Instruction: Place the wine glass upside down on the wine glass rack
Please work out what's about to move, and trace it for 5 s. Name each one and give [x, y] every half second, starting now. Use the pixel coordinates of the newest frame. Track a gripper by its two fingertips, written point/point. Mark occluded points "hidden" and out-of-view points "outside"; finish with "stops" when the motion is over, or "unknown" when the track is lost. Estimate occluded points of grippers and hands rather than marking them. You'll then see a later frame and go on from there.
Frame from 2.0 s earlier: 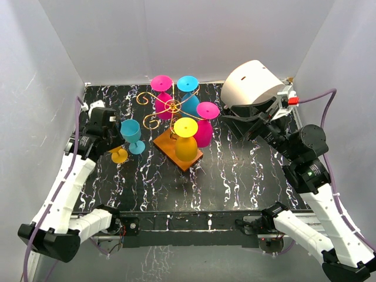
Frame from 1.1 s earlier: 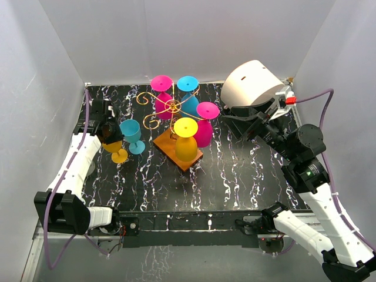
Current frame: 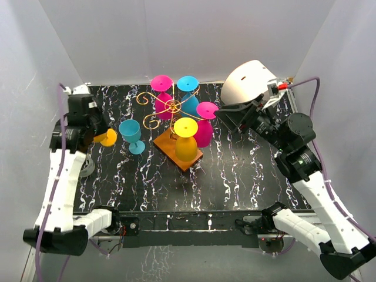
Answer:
yellow wine glass: [101, 134] [105, 110] [108, 86] [114, 81] [121, 80] [124, 82] [126, 85] [141, 90] [152, 98] [151, 116] [145, 127]
robot's left gripper: [102, 125]/[103, 125] [85, 100]/[85, 100] [103, 89]/[103, 90] [115, 92]/[116, 92] [119, 94]/[119, 94] [123, 98]/[123, 99] [121, 102]/[127, 108] [115, 104]/[125, 112] [99, 109]/[108, 111] [123, 90]/[123, 85] [126, 97]/[123, 88]
robot's right gripper: [215, 110]/[221, 106] [184, 113]/[188, 109] [149, 94]/[155, 94] [144, 76]/[149, 83] [147, 70]/[149, 76] [144, 71]/[144, 77] [143, 70]/[143, 72] [156, 74]/[156, 75] [173, 77]/[174, 78] [158, 104]/[159, 103] [146, 117]/[147, 116]

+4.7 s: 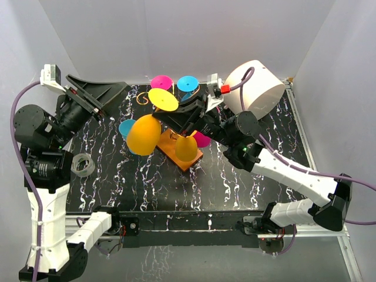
yellow wine glass: [149, 126] [142, 128] [137, 131] [135, 132] [136, 131] [137, 130] [136, 134] [145, 137] [156, 135] [160, 133] [159, 132]
robot's left gripper: [126, 91]/[125, 83] [130, 101]/[127, 92] [133, 105]/[129, 95] [132, 107]/[131, 102] [130, 109]/[130, 109] [128, 112]/[128, 111] [128, 117]/[128, 117] [141, 118]/[141, 117] [149, 115]/[149, 115] [154, 112]/[154, 112] [154, 112]/[154, 112]
robot's right gripper: [154, 111]/[154, 109] [143, 116]/[143, 114] [138, 118]/[139, 117] [132, 121]/[133, 119] [133, 121]/[134, 119] [154, 134]/[161, 118] [173, 133]/[181, 116] [180, 134]/[189, 119] [185, 130]/[195, 116] [186, 129]/[197, 115] [187, 128]/[198, 114]

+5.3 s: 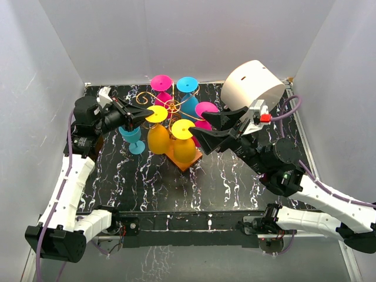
yellow wine glass: [158, 132] [152, 134] [146, 134] [147, 135] [148, 137] [149, 137] [150, 139] [149, 139] [156, 138] stops
robot's left gripper: [153, 112]/[153, 112] [149, 114]/[149, 114] [144, 115]/[144, 115] [143, 118]/[143, 118] [147, 119]/[147, 119] [148, 119]/[148, 119] [150, 122]/[150, 121] [147, 125]/[150, 119] [145, 133]/[150, 125] [134, 131]/[142, 124] [115, 140]/[123, 135]

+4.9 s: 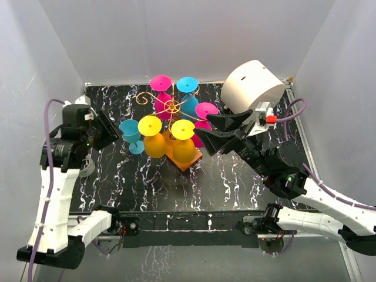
blue wine glass: [132, 136] [132, 136] [132, 136] [127, 130] [103, 103] [100, 77] [115, 71] [130, 81] [132, 87] [134, 90] [131, 100]
robot's left gripper: [113, 138]/[122, 132] [117, 136]/[125, 131] [121, 134]/[122, 133] [115, 134]/[115, 134] [86, 108]/[86, 108] [83, 87]/[83, 87] [94, 78]/[94, 78] [109, 84]/[109, 84] [109, 91]/[110, 92] [89, 114]/[98, 108] [102, 99]/[104, 95]
robot's right gripper: [195, 127]/[206, 115] [199, 128]/[210, 117] [199, 129]/[211, 118] [197, 129]/[208, 118] [189, 105]/[198, 101] [152, 76]/[160, 81] [148, 60]/[150, 70] [145, 59]/[145, 65] [146, 61]/[146, 63] [157, 60]/[158, 60] [135, 76]/[136, 76]

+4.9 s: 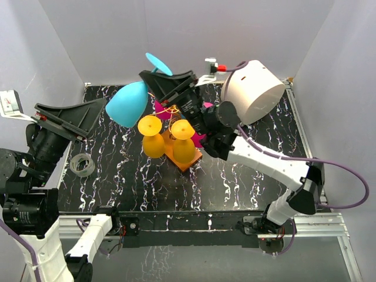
blue wine glass: [133, 97] [116, 119] [123, 126] [125, 126] [126, 126] [124, 119] [107, 124] [115, 129] [123, 125] [134, 117] [141, 115]
robot's left gripper: [101, 101]/[104, 97] [110, 96]/[108, 88] [114, 99]/[113, 87] [115, 100]/[115, 97] [120, 101]/[120, 101] [116, 96]/[116, 96] [96, 102]/[96, 102] [107, 107]/[107, 107] [115, 103]/[115, 103] [129, 97]/[129, 97] [135, 94]/[135, 93]
robot's right gripper: [142, 72]/[142, 71] [116, 99]/[117, 98] [117, 112]/[118, 110] [118, 115]/[119, 113] [117, 116]/[118, 114] [116, 121]/[123, 106] [144, 132]/[152, 109] [188, 126]/[200, 110] [218, 123]/[232, 112] [216, 127]/[230, 117] [213, 128]/[228, 119]

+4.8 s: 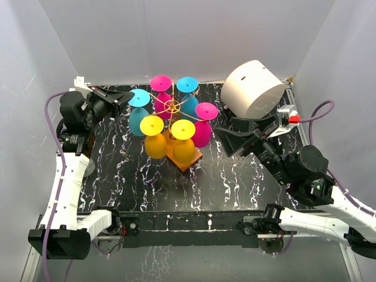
blue wine glass: [139, 115] [146, 116] [149, 112] [143, 107] [139, 109] [137, 113] [139, 115] [143, 115] [146, 114] stops
robot's left gripper: [133, 93]/[133, 93] [140, 95]/[140, 95] [144, 92]/[144, 92] [138, 87]/[138, 87] [135, 89]/[136, 89] [134, 92]/[134, 92] [137, 98]/[137, 97] [133, 103]/[138, 94] [125, 119]/[138, 105] [93, 124]/[114, 117] [72, 132]/[96, 125]
robot's right gripper: [214, 128]/[229, 119] [211, 128]/[226, 120] [211, 127]/[226, 120] [211, 127]/[227, 119] [212, 130]/[227, 121] [212, 130]/[227, 121] [210, 130]/[225, 120] [212, 129]/[226, 120] [211, 130]/[228, 126] [239, 129]/[259, 129] [279, 120]/[299, 123]

